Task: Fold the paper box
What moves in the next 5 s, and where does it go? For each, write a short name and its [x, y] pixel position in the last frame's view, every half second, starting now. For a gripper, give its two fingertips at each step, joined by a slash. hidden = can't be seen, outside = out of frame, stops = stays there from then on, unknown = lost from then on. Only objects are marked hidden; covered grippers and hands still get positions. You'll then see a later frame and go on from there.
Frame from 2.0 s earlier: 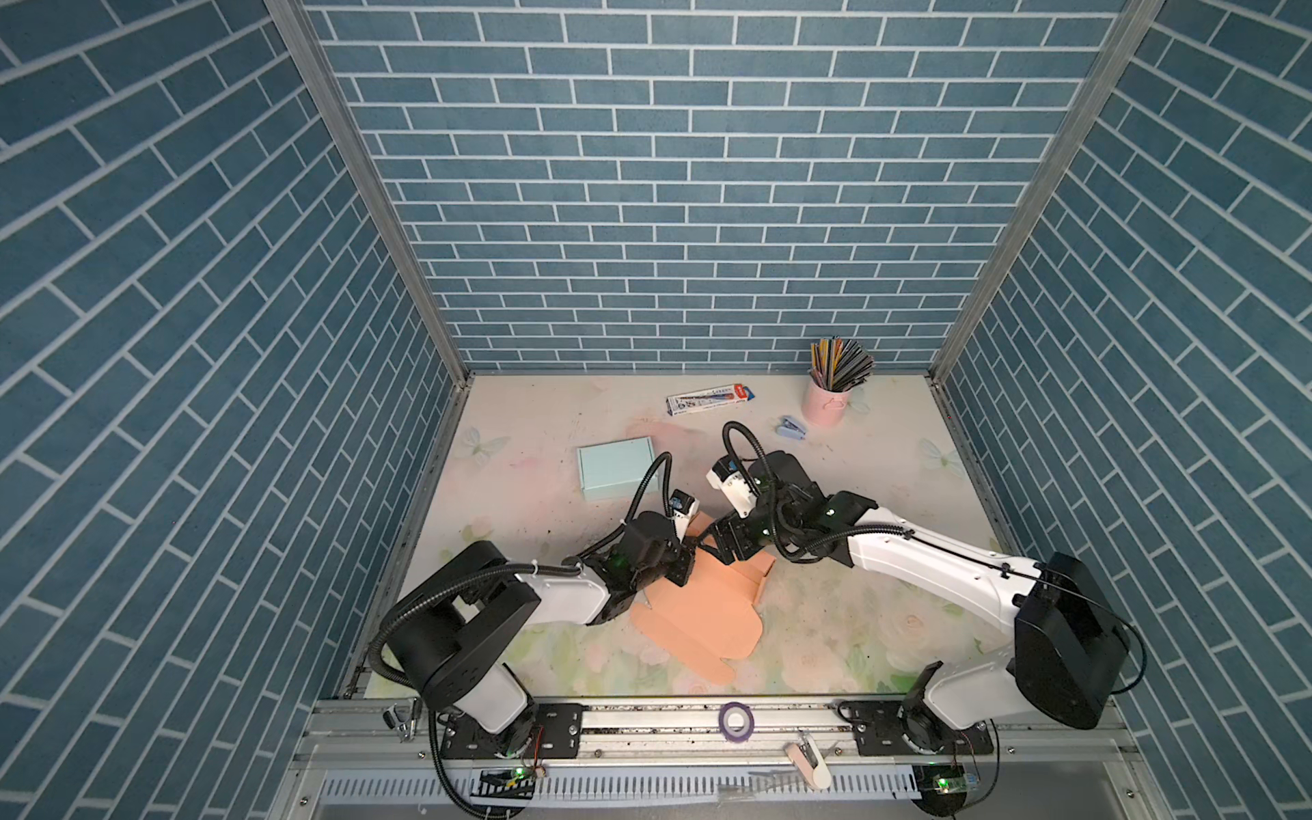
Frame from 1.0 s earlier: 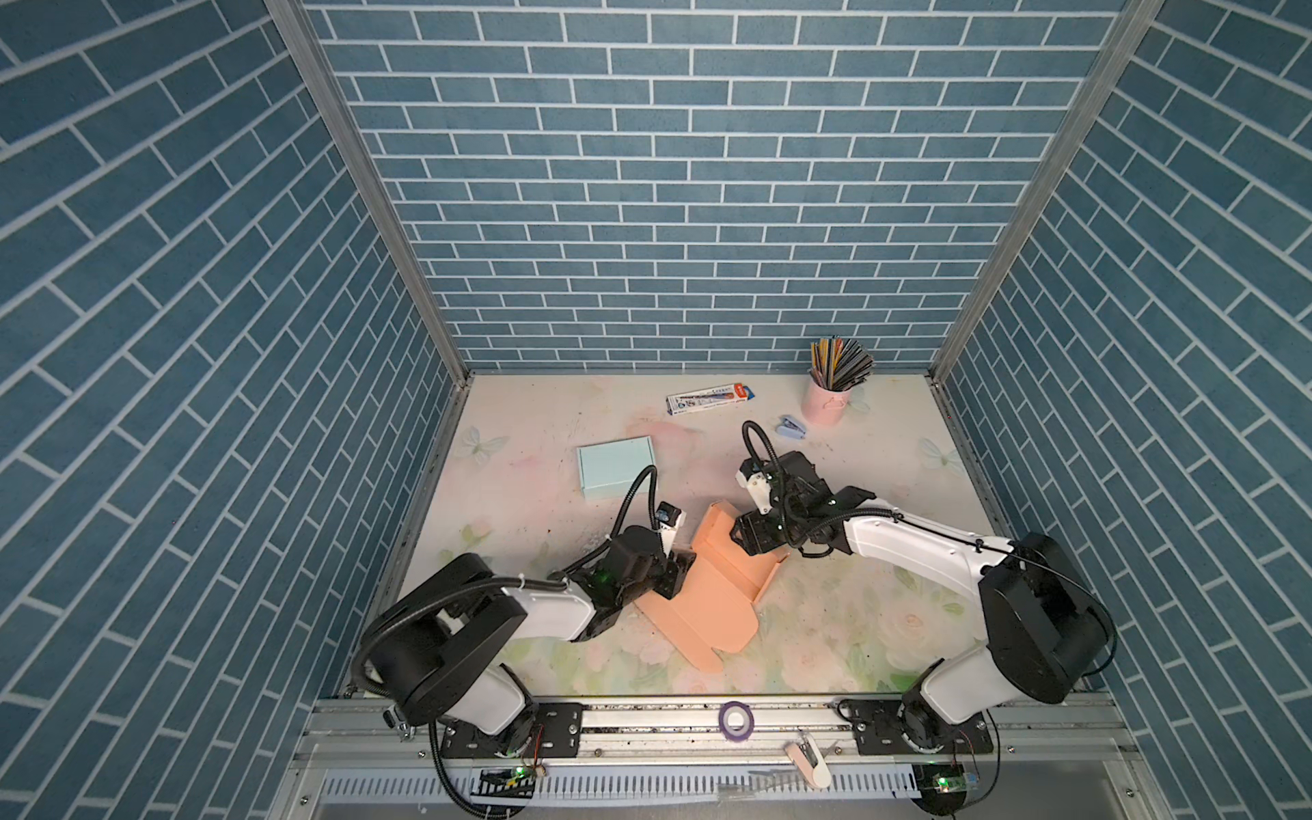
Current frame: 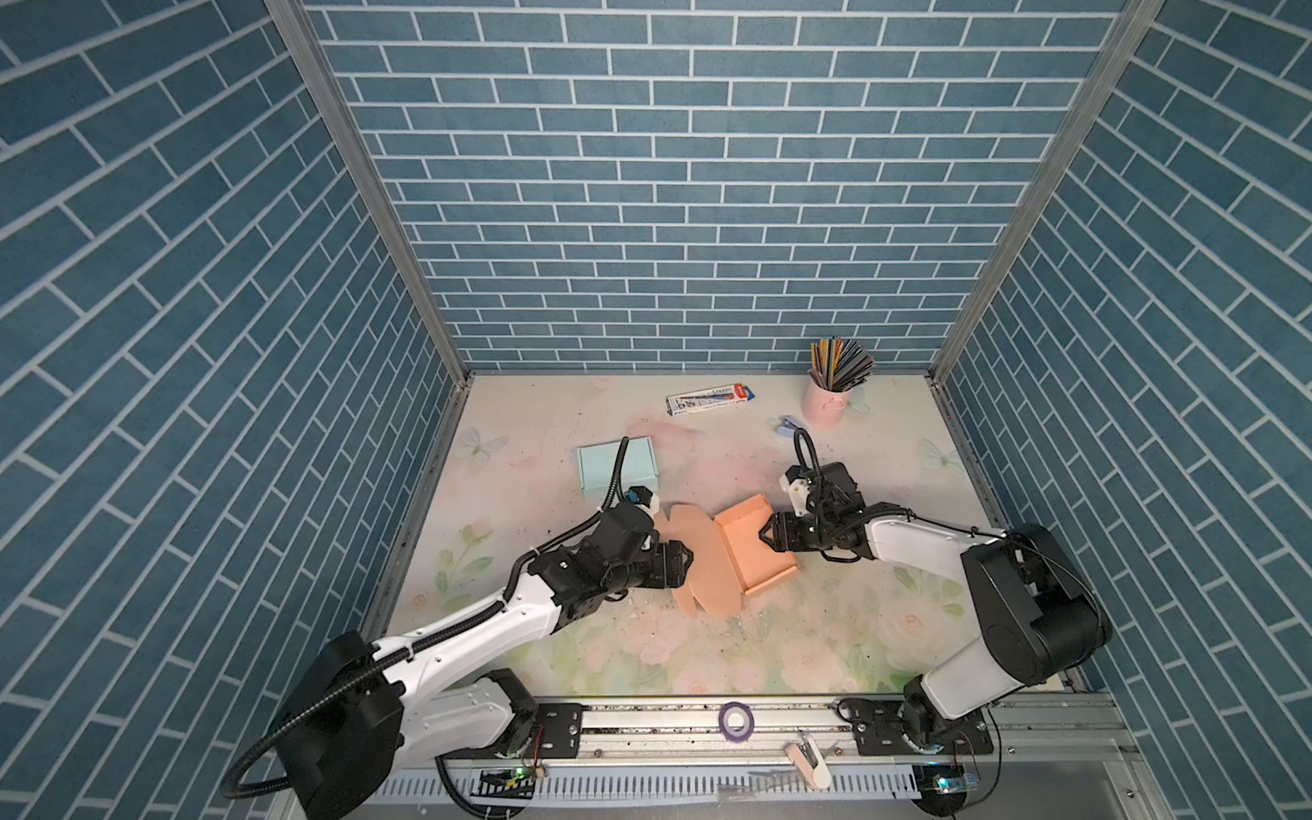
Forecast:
orange paper box: [728, 553] [727, 552] [724, 549] [712, 561] [701, 572] [692, 576] [683, 580] [679, 580] [683, 577] [696, 564] [697, 552]
robot's left gripper: [654, 555]/[691, 556] [677, 555]/[685, 554] [682, 540]/[683, 540] [683, 526]/[685, 527] [680, 542]/[681, 543] [677, 545]/[679, 547] [674, 544]/[675, 546] [669, 539]/[671, 542] [650, 525]/[678, 546] [628, 518]/[666, 529] [635, 530]/[668, 537]
robot's right gripper: [761, 535]/[785, 535] [766, 541]/[791, 541] [776, 533]/[802, 528] [766, 522]/[789, 501] [734, 506]/[745, 471] [720, 525]/[724, 494] [709, 534]/[710, 511] [709, 529]/[709, 522] [715, 530]/[715, 529] [738, 525]/[738, 524] [742, 513]/[742, 513]

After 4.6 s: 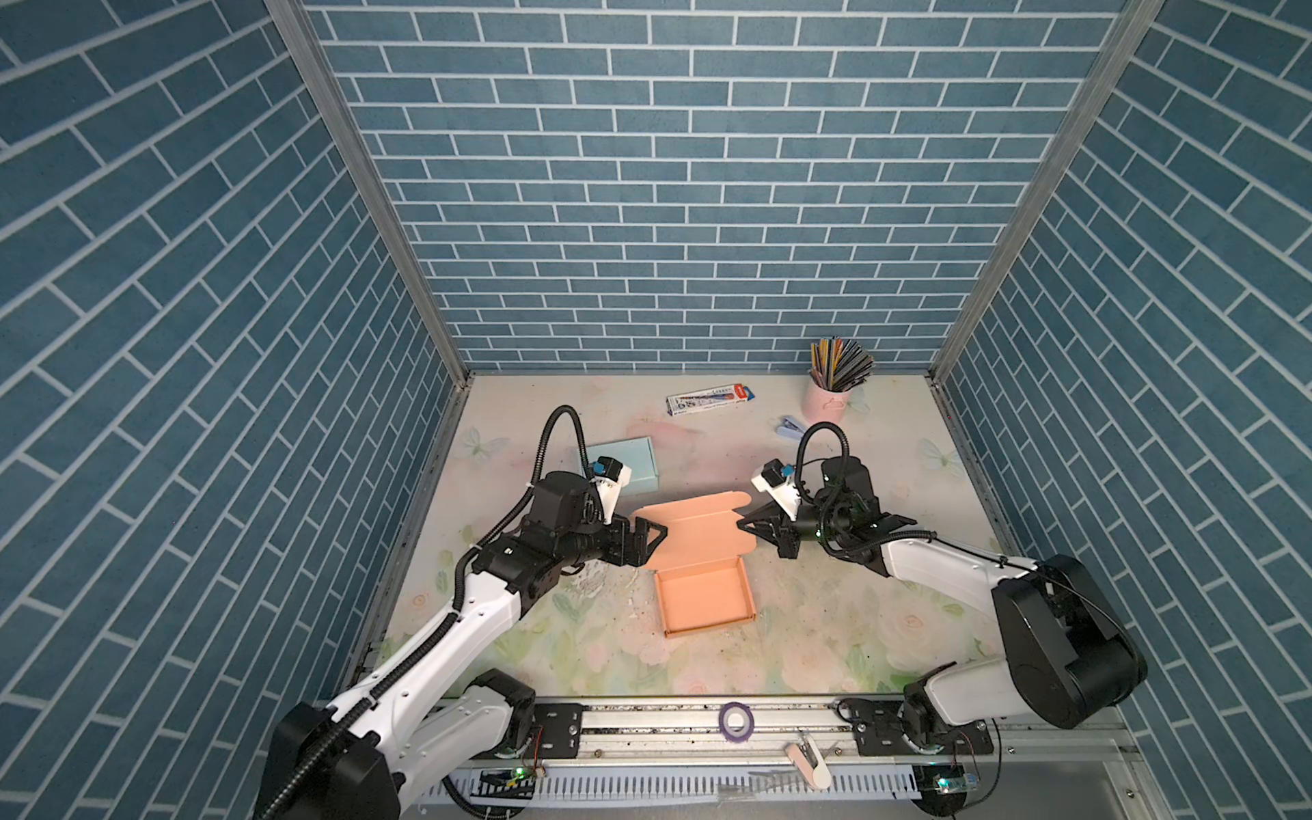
orange paper box: [697, 562] [697, 550] [697, 543] [697, 543] [698, 542] [700, 537] [703, 533] [709, 529] [711, 533] [711, 533] [712, 520]
robot's left gripper: [629, 522]/[666, 531] [634, 525]/[666, 531] [631, 508]/[653, 513] [640, 513]/[653, 517] [645, 519]/[649, 520] [654, 523]/[656, 524] [660, 501]/[662, 501] [663, 501]/[670, 502] [659, 508]/[670, 510] [664, 511]/[666, 512] [662, 499]/[663, 499]
robot's right gripper: [739, 522]/[740, 522] [742, 513]/[743, 512] [743, 512]/[743, 512] [743, 513]/[743, 512] [743, 512]/[744, 512] [746, 509]/[747, 508] [742, 497]/[742, 497] stops

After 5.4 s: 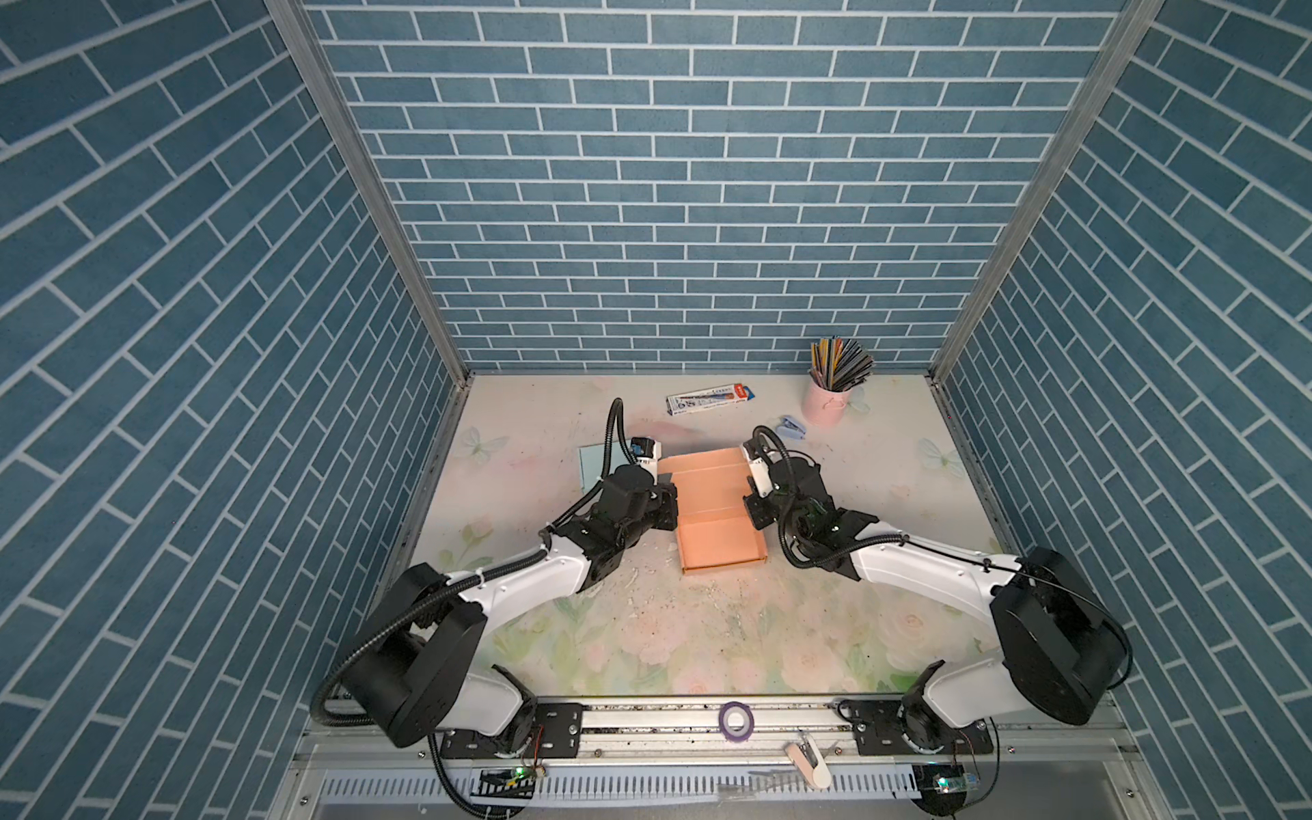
orange paper box: [713, 508] [709, 496] [724, 506] [722, 515] [720, 526] [723, 532] [732, 528] [738, 527] stops
robot's left gripper: [674, 487]/[674, 487] [680, 469]/[680, 469] [689, 489]/[689, 489] [689, 492]/[690, 492] [689, 505]/[689, 505] [688, 520]/[688, 520] [692, 533]/[692, 533] [698, 530]/[701, 531] [700, 538]/[719, 543] [692, 563]/[727, 582] [692, 494]/[732, 513]
robot's right gripper: [748, 480]/[752, 478] [749, 482]/[755, 479] [755, 483]/[763, 479] [754, 505]/[766, 499] [754, 516]/[766, 511] [750, 532]/[766, 524] [757, 547]/[790, 531] [779, 516]/[821, 502] [774, 510]/[816, 506] [769, 520]/[809, 515] [769, 522]/[809, 519]

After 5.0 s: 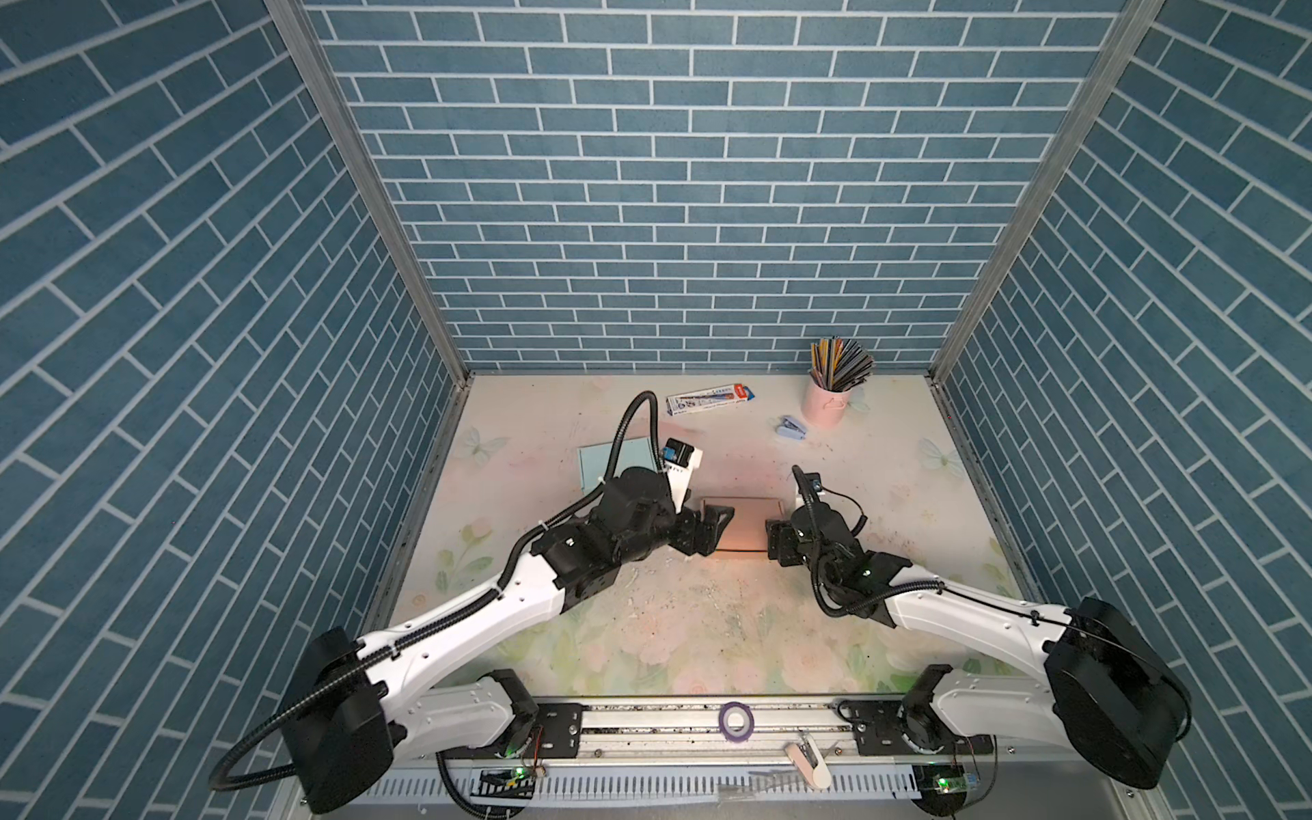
robot's left gripper: [692, 494]/[732, 513] [688, 510]/[717, 512] [695, 518]/[717, 518] [696, 521]/[714, 521] [696, 522]/[713, 523] [692, 522]/[710, 523] [691, 521]/[710, 523] [689, 522]/[709, 524] [696, 534]/[719, 540] [696, 551]/[721, 557] [697, 562]/[722, 567]
robot's right gripper: [769, 522]/[809, 519] [769, 523]/[807, 521] [769, 527]/[805, 527] [771, 526]/[803, 530] [770, 528]/[796, 531] [767, 526]/[793, 528] [772, 531]/[800, 534] [773, 526]/[802, 529] [782, 534]/[812, 536] [770, 558]/[799, 558] [765, 560]/[794, 560]

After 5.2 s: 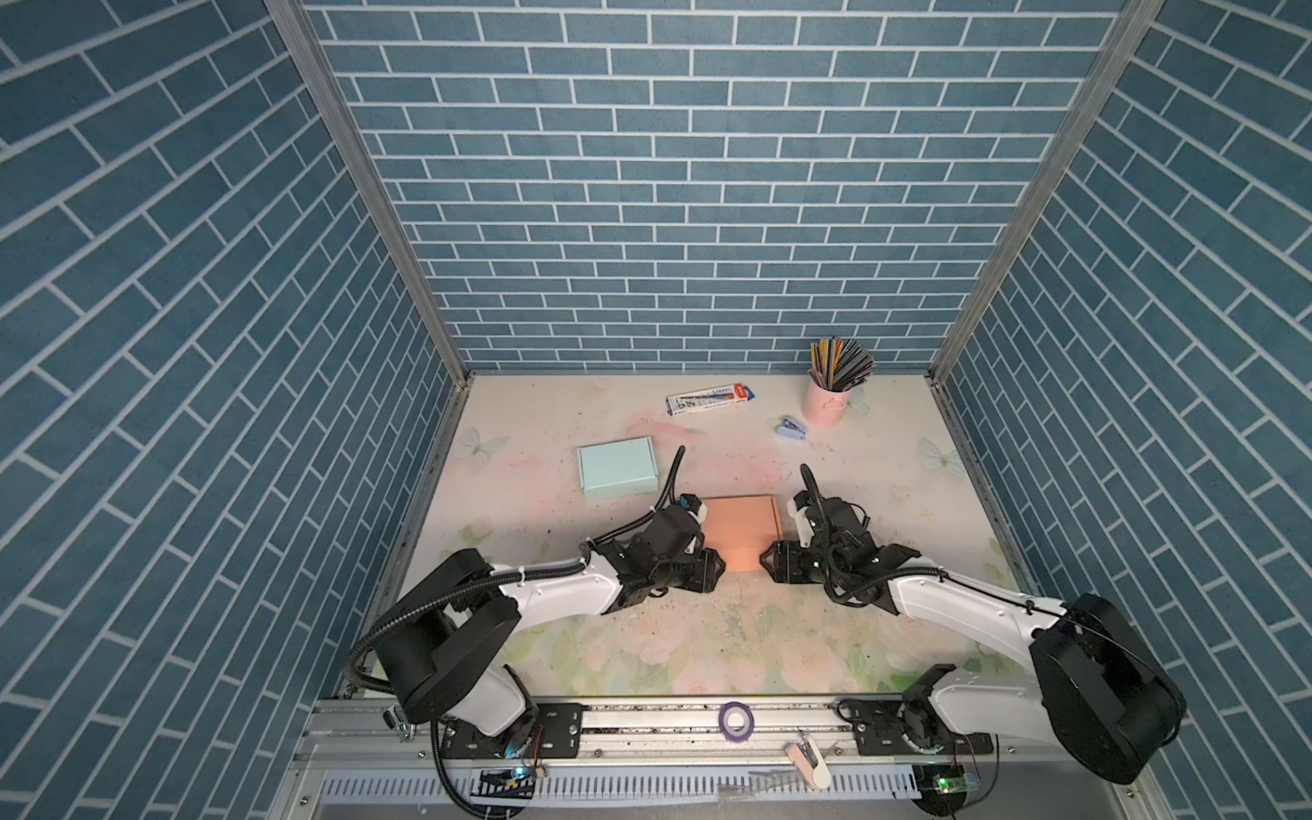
orange paper box: [740, 531] [736, 530] [736, 529] [737, 526] [735, 521] [734, 518] [734, 513] stops
robot's left gripper: [699, 563]/[724, 567] [700, 568]/[724, 571] [700, 565]/[720, 568] [698, 561]/[716, 564] [695, 562]/[715, 565] [690, 527]/[714, 532] [710, 480]/[733, 487] [711, 479]/[734, 487] [711, 481]/[733, 488] [709, 489]/[732, 496] [696, 474]/[718, 477]
robot's right gripper: [762, 560]/[789, 560] [752, 555]/[779, 557] [754, 558]/[780, 559] [754, 559]/[778, 559] [755, 555]/[778, 554] [753, 553]/[776, 552] [751, 544]/[774, 543] [751, 538]/[774, 536] [761, 536]/[787, 535] [770, 530]/[794, 530] [758, 539]/[773, 539]

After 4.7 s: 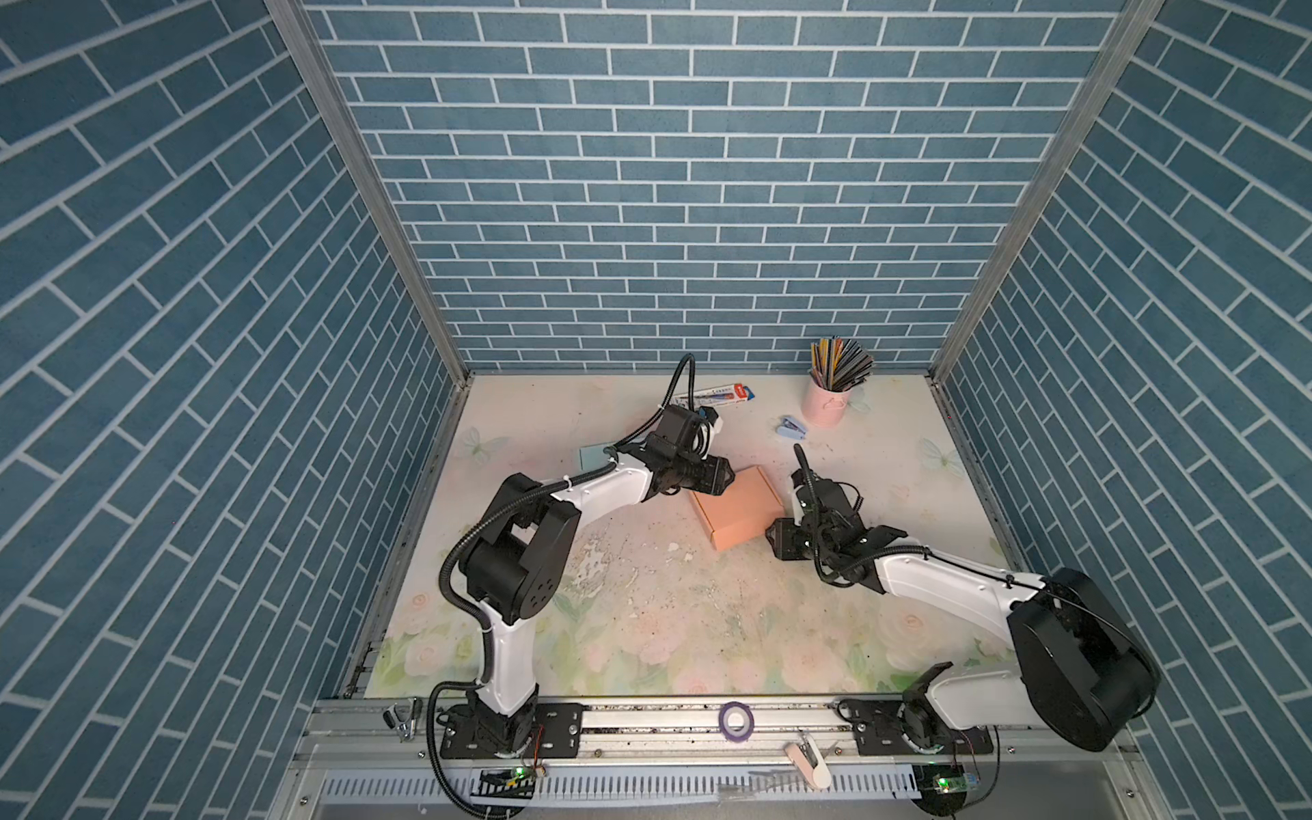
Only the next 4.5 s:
robot's left gripper: [710, 471]/[732, 477] [701, 481]/[722, 484] [709, 499]/[728, 501] [710, 499]/[730, 501] [707, 516]/[729, 518] [721, 488]/[744, 492] [732, 501]/[754, 504] [741, 499]/[761, 502] [715, 482]/[738, 484] [689, 500]/[718, 506]
robot's right gripper: [768, 533]/[787, 533] [753, 541]/[768, 541] [750, 543]/[764, 543] [741, 549]/[755, 548] [756, 565]/[770, 565] [792, 545]/[796, 546] [791, 547]/[794, 547] [775, 549]/[778, 549] [788, 546]/[803, 548] [780, 513]/[807, 515]

